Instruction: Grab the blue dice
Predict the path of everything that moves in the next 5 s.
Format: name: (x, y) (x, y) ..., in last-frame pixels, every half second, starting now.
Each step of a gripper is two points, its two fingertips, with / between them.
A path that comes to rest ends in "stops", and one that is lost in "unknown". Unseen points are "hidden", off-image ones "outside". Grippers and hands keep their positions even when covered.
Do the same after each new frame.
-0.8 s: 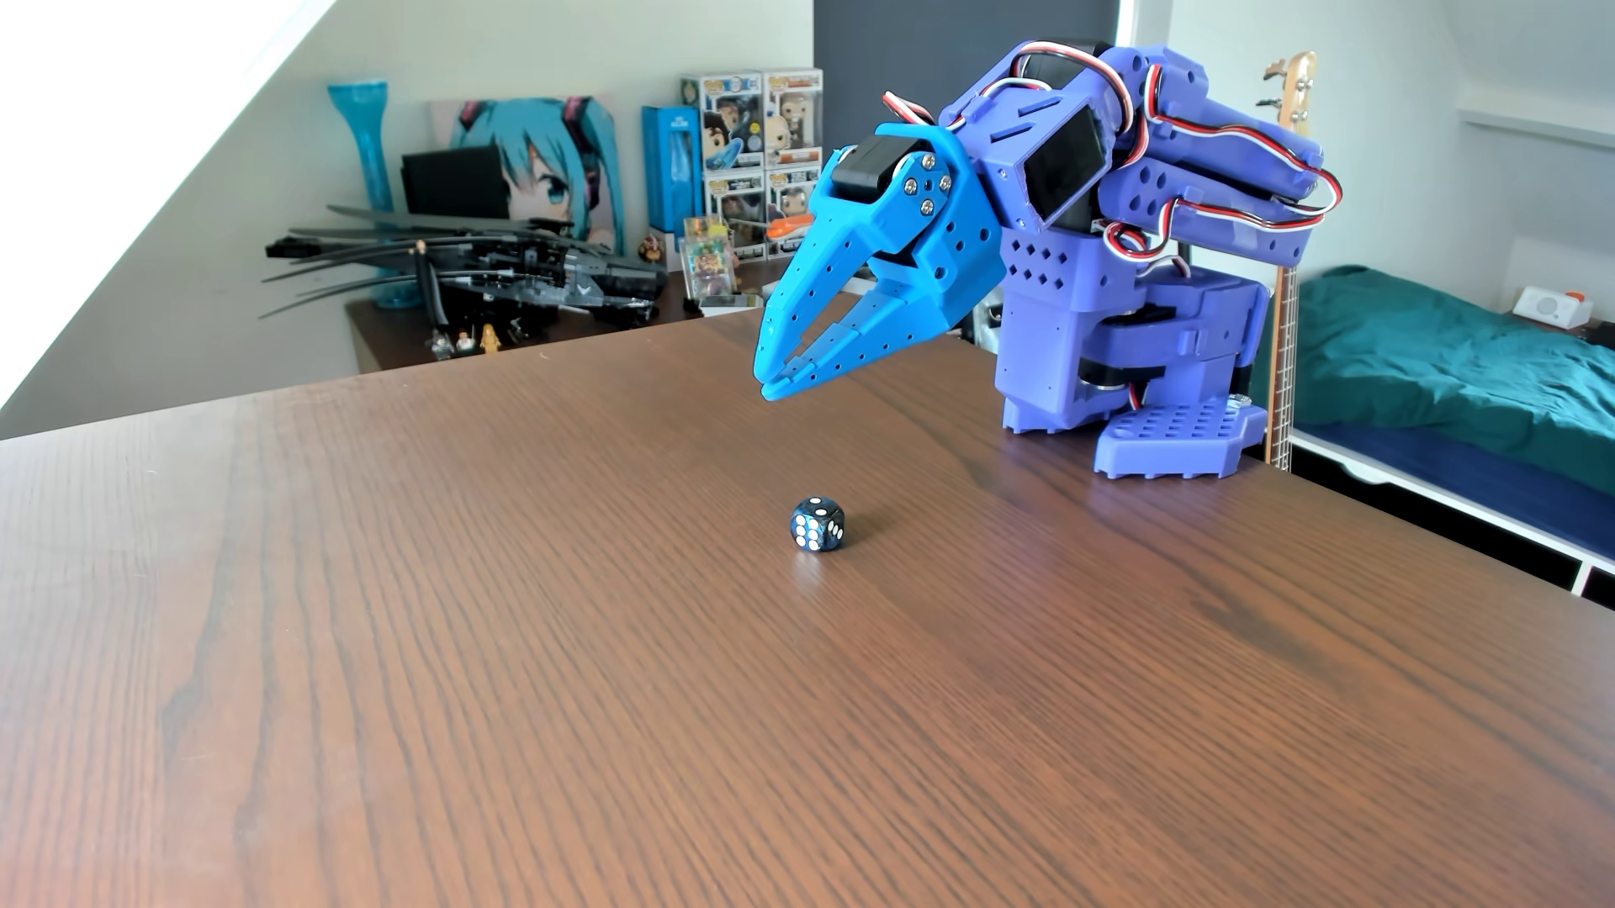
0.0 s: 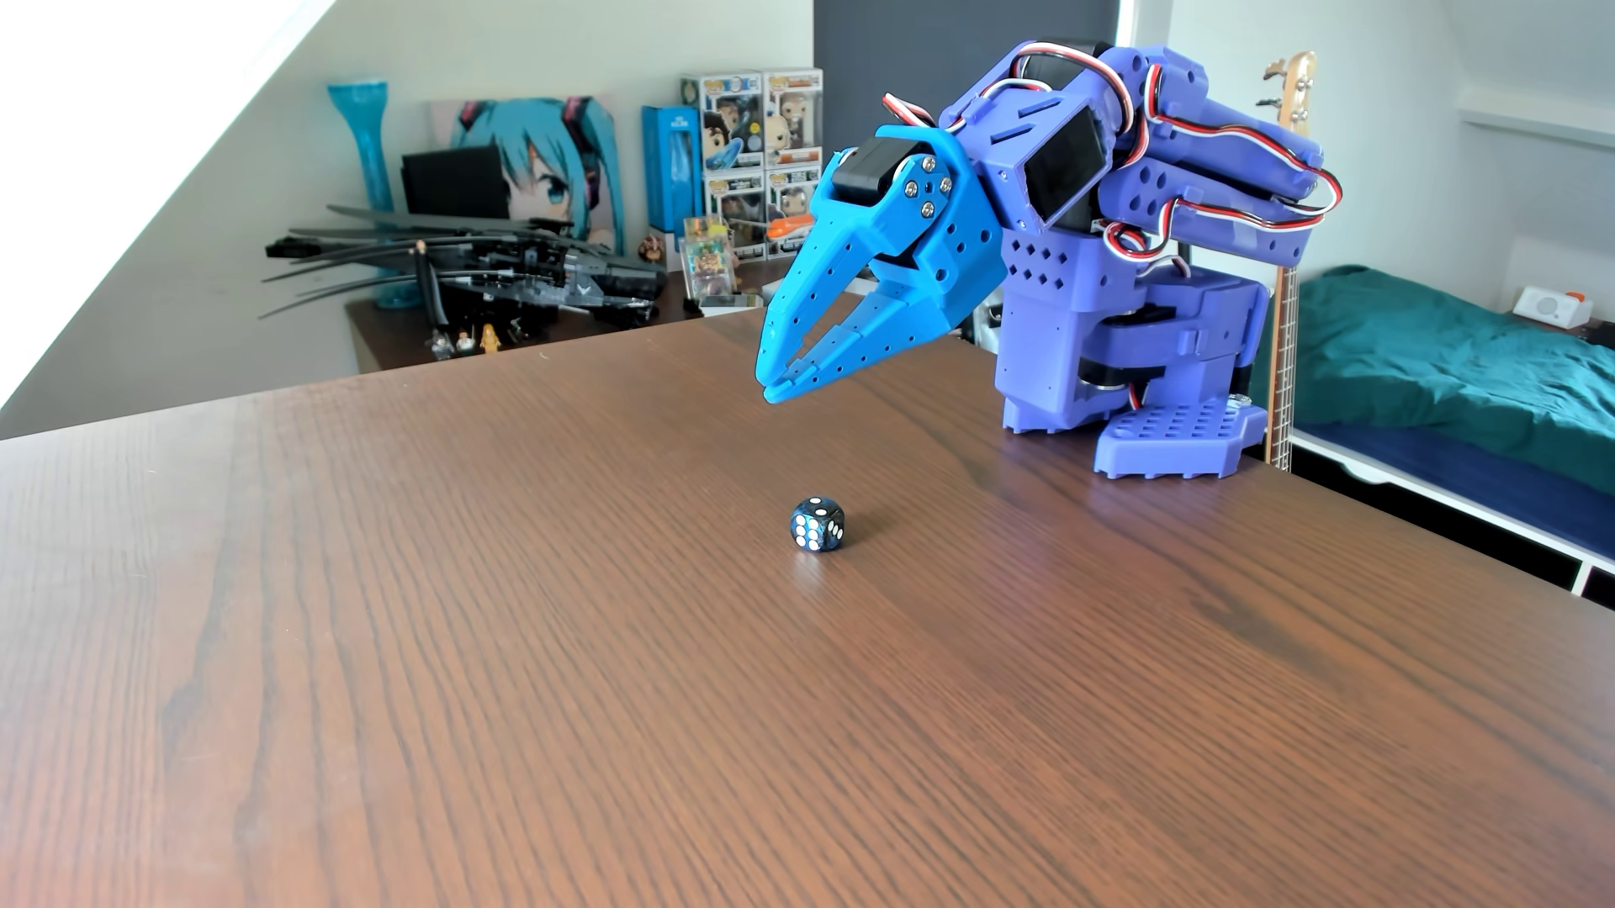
light blue robot gripper: (762, 381)/(770, 399) (762, 381)/(770, 399) (762, 381)/(770, 399) (761, 371)/(769, 388) (760, 360)/(767, 378) (786, 375)/(794, 376) (830, 439)/(835, 430) (802, 507)/(841, 470) (788, 546)/(847, 487) (812, 568)/(864, 507) (810, 557)/(855, 505)

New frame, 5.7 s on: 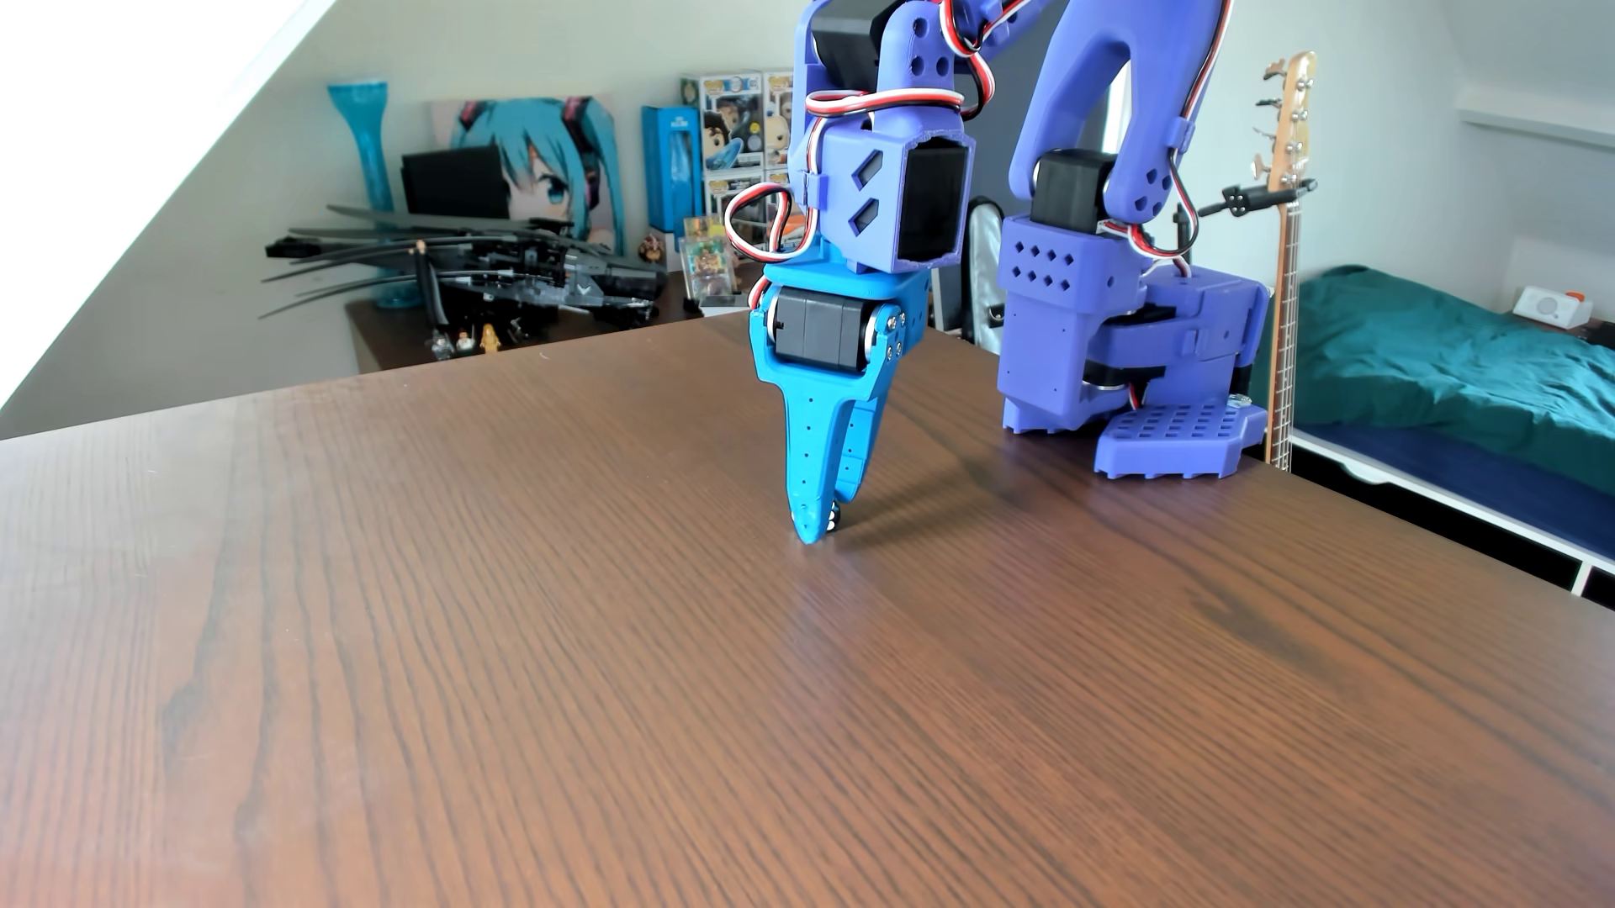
blue dice with white pips: (818, 512) (801, 514) (799, 513) (723, 437) hidden (607, 73) (543, 219) (242, 608) (170, 704) stops
light blue robot gripper: (807, 542)/(843, 502) (784, 557)/(826, 512) (794, 544)/(821, 515) (711, 467)/(743, 448) outside (576, 62)/(623, 109) (575, 109)/(629, 155) (596, 24)/(660, 72) (774, 161)/(791, 185) (811, 342)/(819, 360) (807, 415)/(818, 432)

